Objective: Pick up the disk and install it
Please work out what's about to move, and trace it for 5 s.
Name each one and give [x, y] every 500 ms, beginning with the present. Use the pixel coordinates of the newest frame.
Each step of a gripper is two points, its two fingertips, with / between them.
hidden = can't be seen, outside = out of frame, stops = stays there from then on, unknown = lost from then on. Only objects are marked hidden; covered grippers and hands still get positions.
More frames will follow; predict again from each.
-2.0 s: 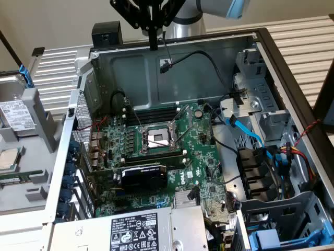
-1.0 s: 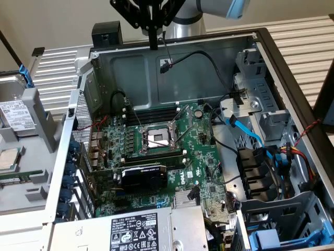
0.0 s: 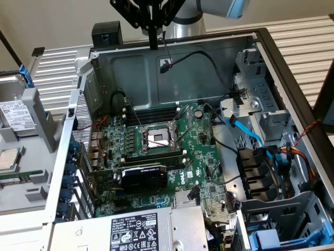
black two-finger gripper: [152, 49]/[156, 49] [145, 50]/[149, 49] [136, 51]/[140, 50] [127, 52]/[131, 52] [117, 53]/[122, 53] [110, 54]/[114, 54] [107, 55]/[111, 54] [107, 52]/[111, 52] [107, 48]/[111, 48] [102, 47]/[106, 46] [94, 47]/[98, 47]

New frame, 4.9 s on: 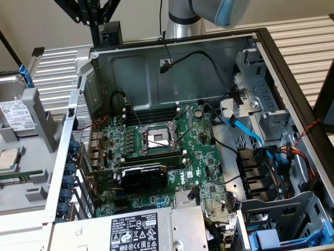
black two-finger gripper: [96, 47]/[100, 47] [87, 47]/[91, 47] [77, 49]/[81, 48] [67, 51]/[70, 51] [56, 54]/[60, 53] [50, 56]/[53, 55] [44, 58]/[47, 57] [37, 60]/[41, 59] [28, 64]/[32, 64] [19, 67]/[22, 67] [8, 66]/[12, 65]

